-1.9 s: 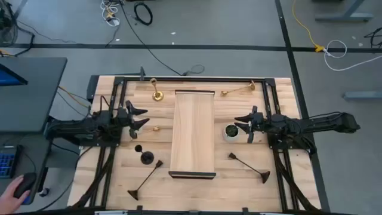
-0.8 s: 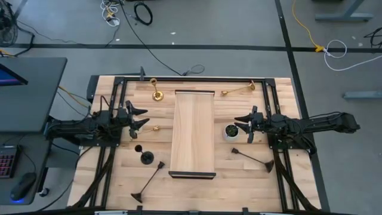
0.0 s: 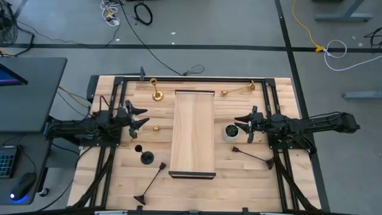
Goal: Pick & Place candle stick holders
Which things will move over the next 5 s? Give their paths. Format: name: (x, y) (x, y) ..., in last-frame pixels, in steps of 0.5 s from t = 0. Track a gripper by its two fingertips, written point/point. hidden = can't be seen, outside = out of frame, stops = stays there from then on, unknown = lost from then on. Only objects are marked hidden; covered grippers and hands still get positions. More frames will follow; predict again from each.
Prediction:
short gold candlestick holder: (156, 91) (156, 91) (156, 91) (156, 91) (156, 91) (156, 91) (156, 91) (155, 90) (155, 91) (155, 98) (156, 106)
black candlestick holder: (255, 157) (253, 162) (251, 168) (252, 164) (254, 160) (255, 158) (254, 159) (252, 164) (251, 167) (252, 164) (254, 160)
robot's left gripper: (148, 111)/(150, 118) (142, 100)/(146, 106) (138, 93)/(143, 98) (141, 90)/(146, 94) (145, 91)/(150, 95) (150, 88)/(155, 92) (154, 86)/(159, 90) (156, 86)/(158, 88) (158, 88)/(158, 88) (157, 91)/(157, 91) (159, 102)/(159, 102)

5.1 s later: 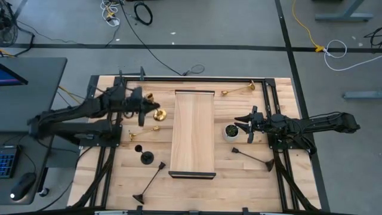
short gold candlestick holder: (156, 108) (164, 134) (180, 152) (192, 159) (193, 160) stops
black candlestick holder: (254, 159) (255, 158) (253, 162) (251, 167) (252, 165) (253, 162) (254, 160) (254, 160) (253, 164) stops
robot's left gripper: (161, 107)/(161, 107) (169, 133)/(169, 133) (186, 153)/(186, 153) (198, 160)/(198, 160) (199, 160)/(199, 160) (199, 162)/(199, 162) (199, 161)/(198, 163) (199, 158)/(196, 166) (186, 143)/(183, 153) (148, 111)/(151, 119) (137, 120)/(140, 127)

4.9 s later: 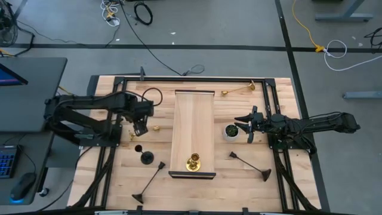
tall gold candlestick holder: (143, 133) (143, 133) (143, 133) (143, 133) (143, 133) (144, 131) (146, 127) (147, 123) (151, 120) (155, 119) (154, 133)
robot's left gripper: (138, 118)/(142, 125) (137, 128)/(140, 135) (137, 131)/(140, 137) (139, 131)/(143, 137) (139, 132)/(142, 138) (140, 133)/(142, 136) (142, 135)/(142, 135) (144, 130)/(144, 130) (148, 112)/(148, 113) (158, 116)/(158, 116) (159, 134)/(159, 135)

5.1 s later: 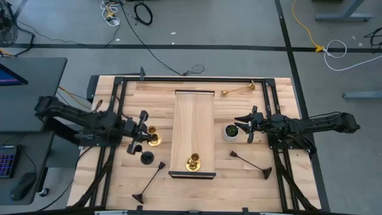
tall gold candlestick holder: (153, 136) (155, 139) (157, 143) (162, 149) (166, 152) (169, 155) (172, 158) (175, 161) stops
robot's left gripper: (158, 137)/(158, 137) (160, 141)/(160, 141) (162, 145)/(162, 146) (166, 150)/(166, 150) (172, 155)/(172, 156) (172, 156)/(172, 156) (178, 160)/(178, 161) (180, 164)/(180, 164) stops

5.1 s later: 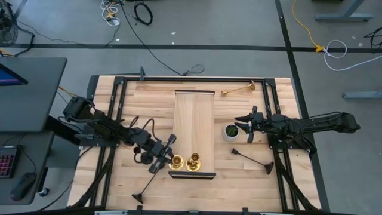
robot's left gripper: (180, 165)/(180, 165) (181, 163)/(181, 164) (183, 165)/(183, 166) (185, 163)/(183, 166) (185, 161)/(183, 165) (182, 155)/(178, 163) (172, 139)/(169, 148) (153, 133)/(151, 142) (142, 143)/(139, 150) (140, 145)/(136, 152) (142, 146)/(139, 154)

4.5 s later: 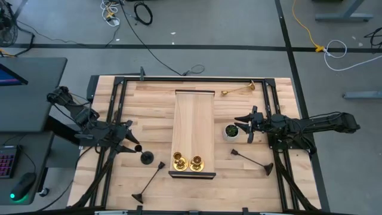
black candlestick holder: (144, 155) (144, 155) (144, 155) (144, 154) (145, 152) (149, 141) (150, 125) (158, 106) (175, 94) (186, 91) (194, 90)
robot's left gripper: (140, 145)/(136, 152) (142, 146)/(139, 154) (145, 151)/(142, 158) (147, 152)/(145, 158) (148, 150)/(148, 150) (152, 140)/(151, 140) (149, 120)/(149, 120) (160, 102)/(160, 102) (178, 89)/(178, 89) (193, 87)/(193, 87) (197, 86)/(197, 86)

